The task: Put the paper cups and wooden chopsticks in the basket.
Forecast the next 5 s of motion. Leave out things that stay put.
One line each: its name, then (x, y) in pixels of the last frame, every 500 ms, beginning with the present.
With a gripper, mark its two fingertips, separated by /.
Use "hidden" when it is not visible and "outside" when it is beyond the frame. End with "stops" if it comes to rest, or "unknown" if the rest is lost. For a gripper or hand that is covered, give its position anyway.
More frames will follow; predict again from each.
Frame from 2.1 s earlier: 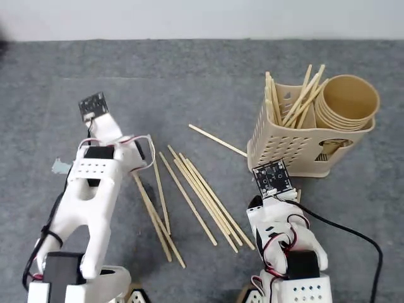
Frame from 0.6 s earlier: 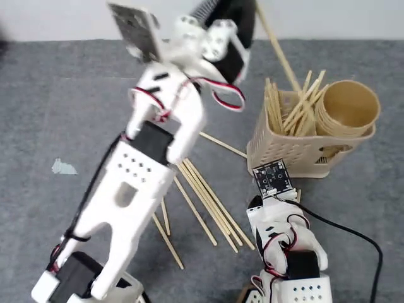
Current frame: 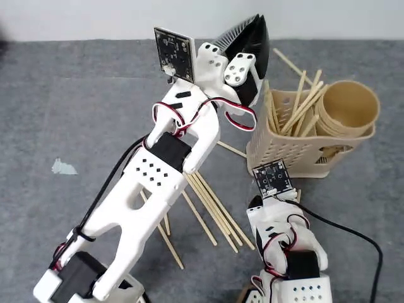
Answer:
wooden chopstick: (309, 80) (321, 73) (319, 74) stops
wooden chopstick: (230, 148) (230, 148) (230, 148) (230, 148) hidden hidden hidden hidden (198, 154) hidden hidden
left gripper: (258, 15)/(263, 15) (217, 46)/(224, 46) (149, 106)/(157, 105) (93, 160)/(102, 157) (87, 186)/(95, 183) (88, 199)/(97, 197) (89, 202)/(97, 200) (89, 205)/(97, 203) stops
right gripper: (257, 196)/(264, 195) (253, 200)/(260, 198) (245, 206)/(252, 203) (234, 205)/(242, 200) (211, 172)/(222, 164) (201, 145)/(217, 134) (199, 144)/(213, 134) (198, 143)/(210, 134) (168, 142)/(171, 136) (143, 111)/(148, 106) (156, 56)/(163, 52)

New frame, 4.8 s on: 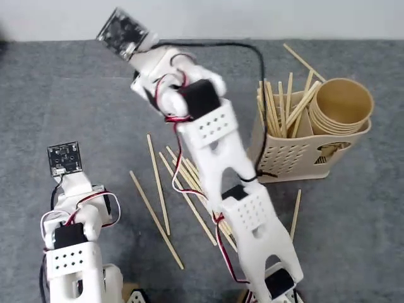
wooden chopstick: hidden hidden (292, 62) (297, 64) (301, 66) hidden hidden hidden hidden (279, 119) (279, 119)
right gripper: (136, 76)/(142, 71) (186, 27)/(194, 23) (273, 13)/(282, 11) (284, 28)/(293, 27) (295, 43)/(304, 42) (290, 48)/(304, 48) (286, 53)/(305, 55) (281, 57)/(306, 61) (241, 115)/(263, 111) (201, 172)/(220, 162) (195, 193)/(213, 180)

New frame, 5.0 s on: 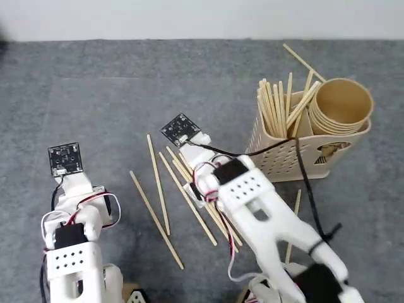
wooden chopstick: (199, 190) (199, 190) (198, 189) (195, 186) (190, 164) (193, 131) (245, 74) (271, 61) (275, 76) (282, 116) (276, 120)
wooden chopstick: (206, 206) (206, 206) (205, 204) (203, 201) (199, 179) (203, 146) (252, 90) (276, 76) (276, 93) (278, 123) (268, 124)
wooden chopstick: (211, 199) (211, 199) (207, 200) (204, 200) stops
wooden chopstick: (220, 204) hidden (213, 205) stops
left gripper: (89, 206)/(97, 203) (89, 206)/(97, 203) (89, 206)/(97, 203) (89, 206)/(97, 203) (89, 206)/(97, 203) (89, 206)/(97, 203) (89, 206)/(97, 203) (89, 206)/(97, 203) (89, 206)/(98, 203) (91, 206)/(100, 203) (95, 200)/(109, 198)
right gripper: (195, 193)/(213, 180) (191, 192)/(207, 180) (191, 189)/(201, 181) (189, 186)/(198, 179) (189, 170)/(197, 164) (195, 140)/(203, 135) (238, 66)/(248, 62) (263, 52)/(273, 49) (271, 77)/(282, 75) (272, 98)/(293, 93) (257, 167)/(274, 161)

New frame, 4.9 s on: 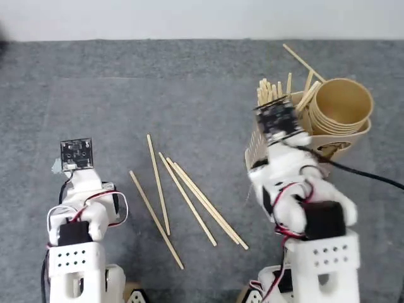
wooden chopstick: (157, 220) (157, 220) (157, 220) (156, 220) (149, 223) (140, 225) (142, 224) (144, 223) (144, 223) (139, 225) (135, 226)
wooden chopstick: (158, 184) (158, 184) (158, 184) (156, 184) (147, 184) (137, 184) (136, 184) (135, 184) (133, 184) (131, 186) (129, 188)
left gripper: (92, 203)/(105, 201) (106, 188)/(127, 186) (122, 186)/(151, 183) (130, 189)/(159, 185) (131, 186)/(150, 182) (132, 181)/(141, 180) (131, 181)/(140, 179) (131, 181)/(139, 179) (130, 181)/(139, 179) (128, 182)/(137, 181) (127, 183)/(135, 182)
right gripper: (259, 161)/(276, 155) (249, 190)/(265, 184) (246, 202)/(261, 196) stops

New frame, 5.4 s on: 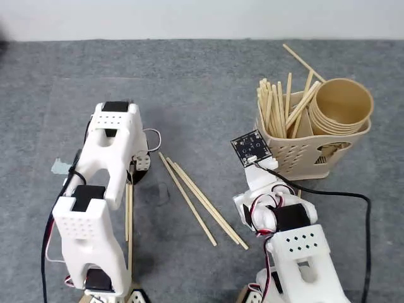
wooden chopstick: (131, 227) (131, 227) (131, 227) (130, 228) (130, 230) (128, 228) (126, 227) (125, 226) (128, 226) (131, 224) (137, 211)
wooden chopstick: (128, 189) (128, 189) (128, 189) (127, 189) (127, 189) (126, 190) (125, 190) (125, 190) (128, 190) (131, 187) (136, 172)
left gripper: (126, 184)/(134, 184) (126, 180)/(134, 180) (124, 185)/(134, 185) (122, 186)/(136, 186) (120, 185)/(138, 185) (117, 182)/(136, 182) (114, 178)/(135, 179) (115, 179)/(135, 180) (123, 186)/(135, 187) (128, 186)/(137, 187) (132, 170)/(141, 171)

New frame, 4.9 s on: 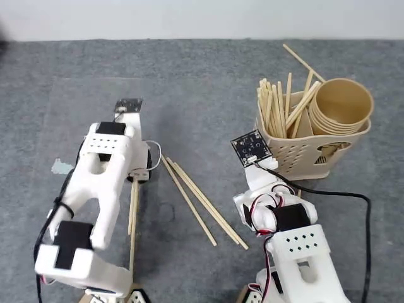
beige plastic basket: (306, 138) (306, 138) (306, 138) (306, 138) (306, 138) (310, 152) (314, 167) (312, 154) (309, 139) stops
stack of brown paper cups: (340, 109) (340, 109) (340, 109) (340, 109) (340, 109) (348, 137) (357, 168) (353, 146) (346, 115) (343, 111) (342, 112)
wooden chopstick: (279, 119) (279, 119) (279, 119) (279, 119) (279, 119) (280, 147) (281, 182) (280, 163) (279, 130) (277, 119) (277, 117)
wooden chopstick: (276, 120) (276, 120) (276, 120) (276, 120) (276, 120) (276, 148) (277, 182) (276, 163) (275, 131) (274, 120) (273, 119)
wooden chopstick: (268, 124) (268, 124) (268, 124) (268, 124) (268, 124) (271, 151) (274, 183) (273, 164) (270, 133) (269, 123) (269, 122)
wooden chopstick: (134, 221) (148, 173) (181, 99) (226, 93) (270, 88) (289, 108) (290, 131) (285, 116) (280, 96) stops
wooden chopstick: (134, 182) (145, 128) (169, 48) (217, 46) (265, 44) (283, 43) hidden hidden hidden hidden (193, 129)
left gripper: (130, 181)/(139, 182) (141, 126)/(150, 126) (165, 50)/(175, 48) (214, 47)/(224, 47) (262, 45)/(273, 45) (280, 59)/(300, 63) (275, 69)/(304, 74) (259, 59)/(284, 62) (246, 56)/(272, 60) (231, 63)/(255, 66) (199, 68)/(215, 68)
right gripper: (245, 204)/(260, 198) (245, 204)/(260, 198) (271, 202)/(285, 198) (282, 200)/(295, 197) (293, 197)/(306, 196) (297, 197)/(310, 196) (298, 195)/(311, 195) (298, 188)/(311, 187) (296, 181)/(309, 180) (290, 182)/(302, 180) (305, 170)/(315, 171)

